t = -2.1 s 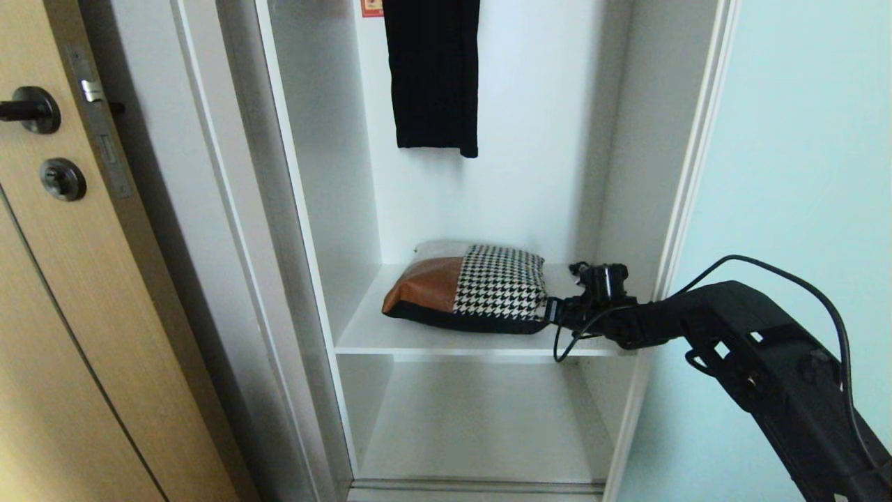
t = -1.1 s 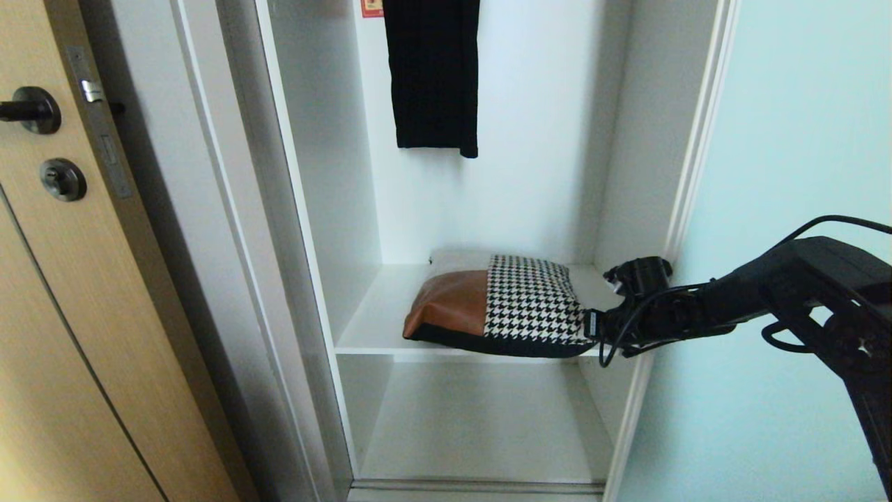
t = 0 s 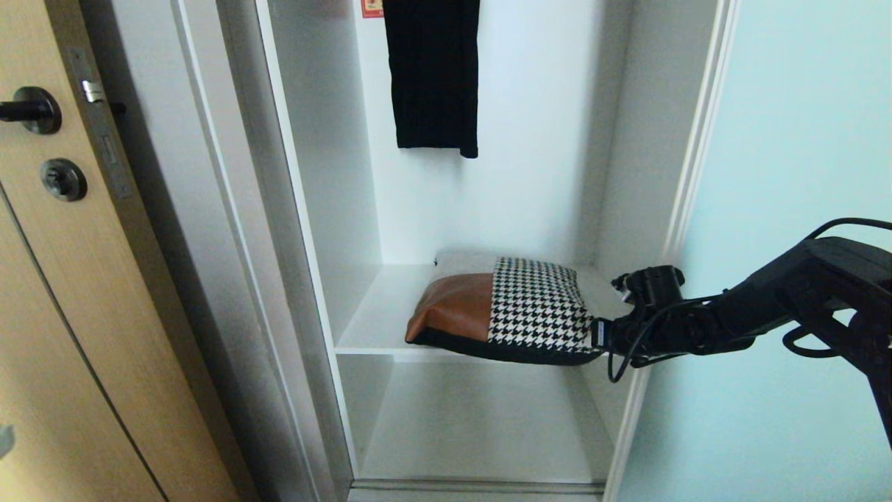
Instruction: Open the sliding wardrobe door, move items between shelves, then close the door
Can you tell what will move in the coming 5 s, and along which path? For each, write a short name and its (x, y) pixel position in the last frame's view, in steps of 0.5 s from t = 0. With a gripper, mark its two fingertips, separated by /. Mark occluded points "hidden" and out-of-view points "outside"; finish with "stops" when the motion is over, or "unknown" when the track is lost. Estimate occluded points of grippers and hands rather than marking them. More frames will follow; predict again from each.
brown and houndstooth patchwork cushion: (505, 308) (505, 308) (505, 308) (505, 308) (505, 308) (507, 308) (507, 308) (507, 308) (510, 312) (516, 319) (523, 330)
robot's left gripper: (13, 413)/(15, 414) (258, 302)/(259, 302) (367, 305)/(367, 304) (383, 327)/(401, 319) (407, 330)/(434, 324) (415, 325)/(446, 324) (409, 320)/(436, 320) (418, 313)/(419, 313) (418, 321)/(418, 321) (436, 316)/(437, 316) (441, 314)/(442, 314)
robot's right gripper: (585, 336)/(588, 337) (588, 333)/(590, 334) (589, 334)/(591, 335) (588, 333)/(591, 333) (586, 331)/(589, 332) (586, 337)/(588, 338) (587, 338)/(590, 339) (588, 339)/(590, 340) (590, 338)/(592, 339) (595, 327)/(598, 328) (605, 338)/(608, 339)

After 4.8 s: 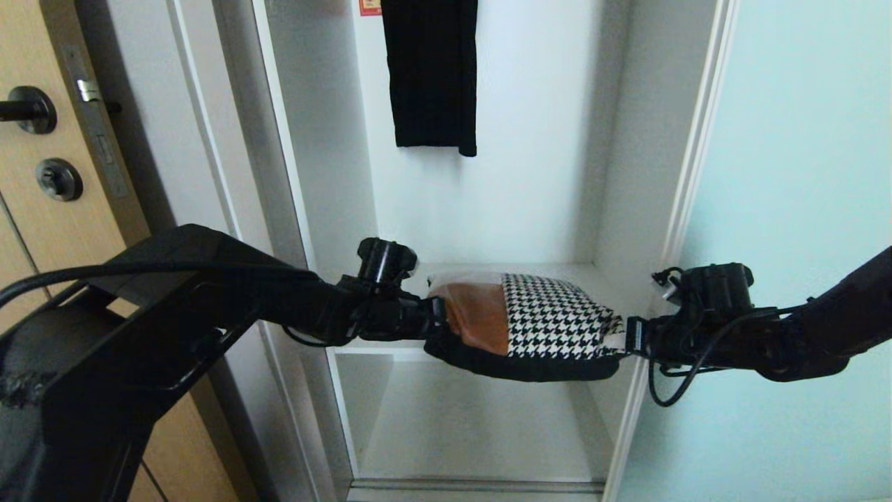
brown and houndstooth patchwork cushion: (521, 326) (526, 334) (531, 343) (536, 374) (539, 399) (543, 420) (546, 432) stops
robot's left gripper: (441, 318)/(442, 318) (435, 307)/(436, 306) (434, 301)/(435, 301) (428, 320)/(429, 320) (414, 342)/(415, 342) (415, 356)/(416, 356) (417, 365)/(419, 365) (420, 361)/(421, 361) (419, 366)/(420, 366) (415, 375)/(416, 375) (415, 374)/(416, 374)
robot's right gripper: (601, 335)/(604, 336) (610, 329)/(613, 330) (623, 318)/(625, 319) (645, 333)/(648, 334) (662, 361)/(665, 362) (666, 379)/(668, 379) (668, 378)/(670, 379) (668, 382)/(670, 383) stops

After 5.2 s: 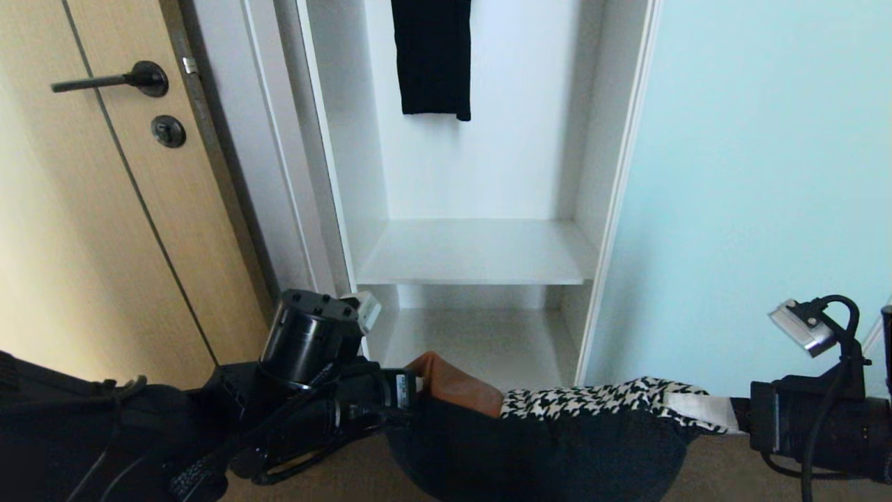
brown and houndstooth patchwork cushion: (544, 436) (542, 433) (541, 430) (541, 427) (541, 425) (541, 422) (539, 417) stops
robot's right gripper: (665, 388)/(667, 388) (658, 389)/(661, 390) (653, 393)/(656, 394) (653, 393)/(655, 393) (652, 395)/(654, 395) (651, 394)/(654, 395) (651, 395)/(653, 396) (645, 404)/(647, 405) stops

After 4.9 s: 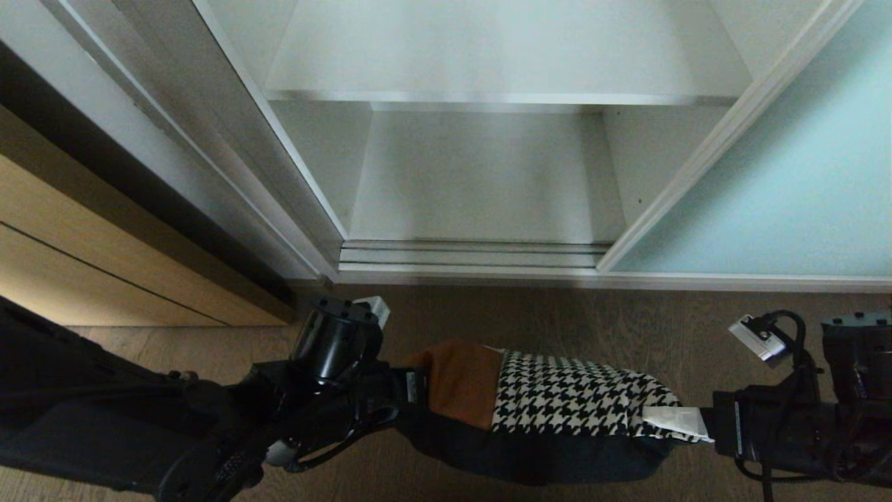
brown and houndstooth patchwork cushion: (538, 413) (533, 400) (506, 336) (499, 299) (492, 262) (486, 234) (483, 237) (482, 239) (481, 239) (477, 235) (474, 235)
robot's left gripper: (421, 379)/(422, 379) (420, 361)/(421, 361) (398, 315)/(399, 315) (403, 260)/(404, 260) (390, 173)/(391, 173) (392, 235)/(393, 235) (392, 265)/(393, 265) stops
robot's right gripper: (643, 405)/(646, 406) (635, 393)/(637, 394) (607, 315)/(610, 316) (595, 229)/(597, 231) (608, 164)/(610, 166) (571, 225)/(573, 226) (564, 261)/(566, 261) (567, 262)/(569, 263) (559, 267)/(561, 268) (556, 260)/(558, 261) (552, 259)/(554, 260)

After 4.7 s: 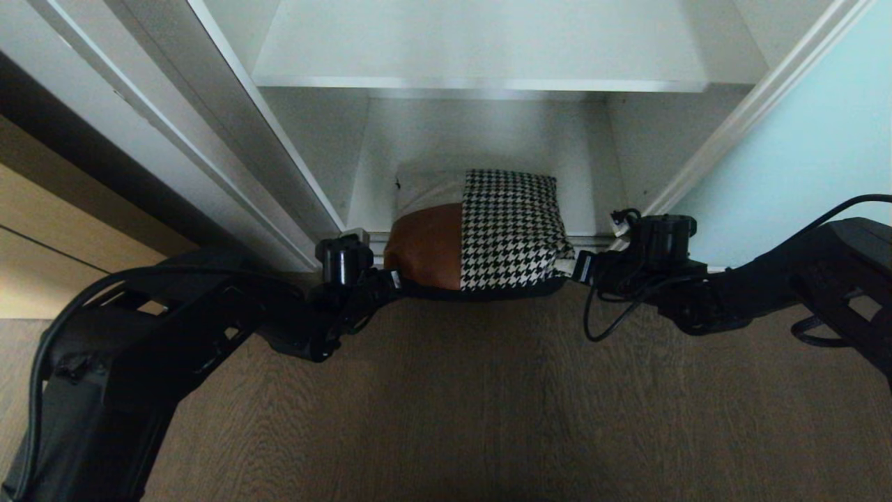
robot's left gripper: (393, 271)/(394, 271) (391, 270)/(392, 269) (391, 272)/(391, 271) (389, 279)/(390, 279) (386, 292)/(387, 292) (382, 280)/(383, 280) (384, 271)/(385, 271) (374, 277)/(392, 274) (364, 289)/(400, 284) (352, 300)/(398, 295) (320, 300)/(376, 294)
robot's right gripper: (554, 259)/(556, 260) (552, 259)/(554, 260) (552, 260)/(554, 261) (552, 262)/(554, 263) (552, 274)/(554, 275) (551, 272)/(553, 272) (551, 269)/(553, 270) (547, 270)/(562, 274) (544, 274)/(573, 280) (552, 285)/(587, 293) (563, 304)/(604, 310)

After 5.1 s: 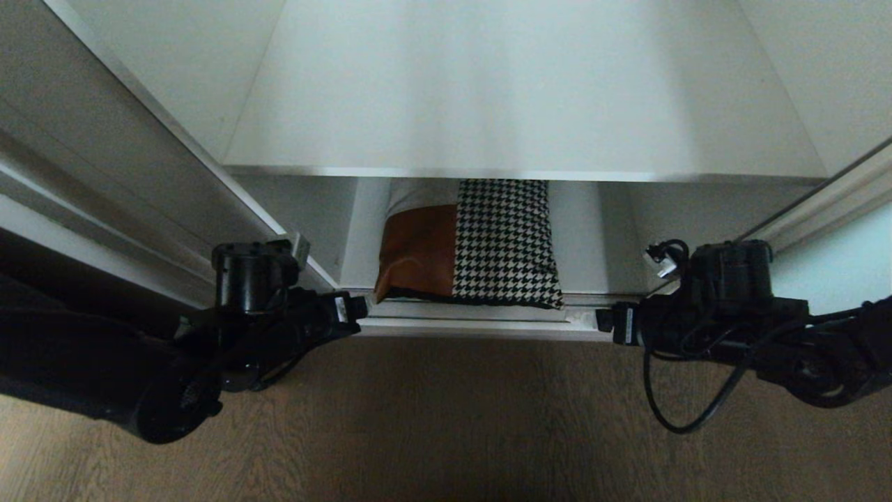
robot's left gripper: (313, 301)/(371, 295) (266, 337)/(318, 332) (223, 343)/(224, 343) (91, 403)/(93, 403) outside outside outside outside outside stops
robot's right gripper: (566, 310)/(608, 316) (596, 365)/(643, 365) (654, 429)/(702, 420) (750, 487)/(792, 470) outside outside stops

